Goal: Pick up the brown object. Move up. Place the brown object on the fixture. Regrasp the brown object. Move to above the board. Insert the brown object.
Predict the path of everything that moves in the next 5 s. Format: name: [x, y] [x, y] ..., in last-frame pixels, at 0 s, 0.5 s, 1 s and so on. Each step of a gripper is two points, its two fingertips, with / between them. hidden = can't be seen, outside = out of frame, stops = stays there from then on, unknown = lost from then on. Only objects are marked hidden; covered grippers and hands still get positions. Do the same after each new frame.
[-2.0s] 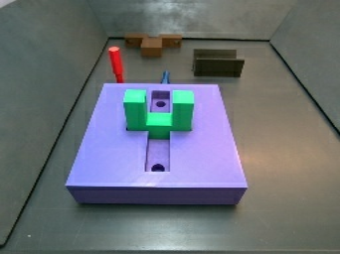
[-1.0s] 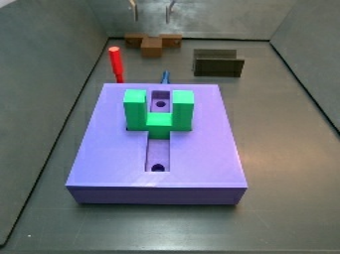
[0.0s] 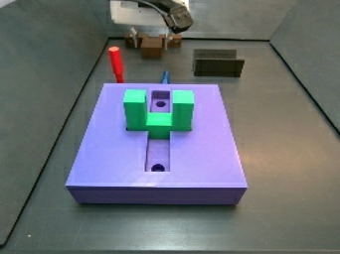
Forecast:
brown T-shaped block: [152, 44] [152, 44] [152, 44] [152, 44] [152, 44] [151, 43] [150, 43] [148, 42] [147, 35] [146, 30] [146, 31]
gripper: [165, 48]/[138, 46] [164, 55]/[137, 52] [163, 54]/[137, 52] [163, 54]/[137, 52] [163, 54]/[136, 52] [155, 54]/[143, 53] [155, 52]/[143, 52] [154, 51]/[141, 51] [153, 44]/[140, 43] [151, 39]/[139, 38] [151, 39]/[138, 39]

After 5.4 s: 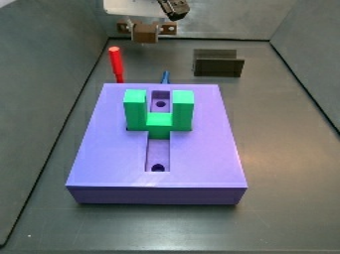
brown T-shaped block: [146, 31] [158, 24] [173, 14] [185, 4] [200, 5] [211, 16] [218, 25] [218, 33] [219, 42] [219, 47] [220, 47]
gripper: [151, 40]/[138, 39] [163, 32]/[150, 31] [177, 18]/[163, 17] [191, 1]/[176, 2] outside [214, 9]/[198, 15] [221, 16]/[205, 22] [224, 29]/[206, 31] [228, 36]/[211, 37] [228, 43]/[211, 45] [230, 45]/[214, 45]

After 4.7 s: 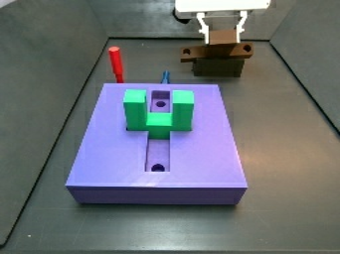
brown T-shaped block: [219, 47] [221, 48] [221, 51] [219, 54] stops
gripper: [230, 44]/[213, 45] [231, 44]/[215, 45] [232, 48]/[216, 49] [243, 48]/[207, 48] [247, 37]/[210, 35] [245, 29]/[208, 26] [248, 24]/[210, 23] [246, 13]/[209, 14] [241, 16]/[205, 17] [239, 23]/[203, 24] [240, 28]/[206, 29]

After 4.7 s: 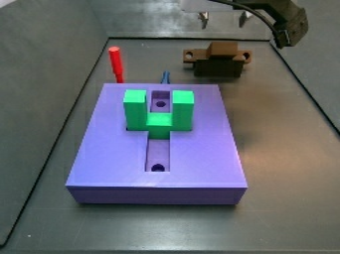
gripper: [239, 25]/[204, 26] [242, 29]/[208, 31] [242, 38]/[208, 39] [240, 45]/[207, 46] [239, 50]/[206, 50] [240, 50]/[207, 49] [238, 53]/[205, 52] [229, 51]/[214, 51] [230, 49]/[215, 48] [228, 47]/[213, 47] [235, 27]/[219, 27]

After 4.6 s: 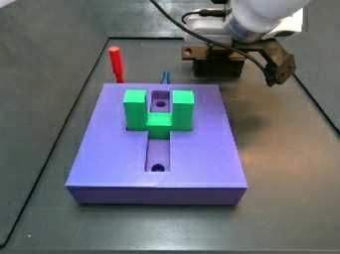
brown T-shaped block: [218, 50] hidden hidden hidden hidden hidden [226, 0] [196, 0] [175, 9] [170, 28] [169, 50]
gripper: [228, 47]/[213, 47] [237, 14]/[220, 14] outside outside outside outside outside outside outside outside [171, 14]/[159, 5]

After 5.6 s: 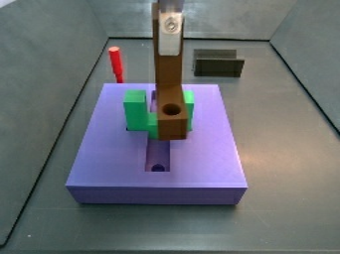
brown T-shaped block: [169, 73] [160, 75] [157, 82] [154, 93] [149, 102] [158, 102] [158, 108] [159, 113] [158, 115] [161, 115] [163, 116]
gripper: [168, 44]/[166, 32] [161, 48]/[165, 35] [158, 54]/[160, 42] [155, 67]/[157, 54] [150, 78]/[152, 64] [160, 81]/[160, 67] [159, 84]/[159, 71] [161, 92]/[161, 79] [161, 95]/[161, 81] [160, 95]/[161, 81] [171, 97]/[171, 83]

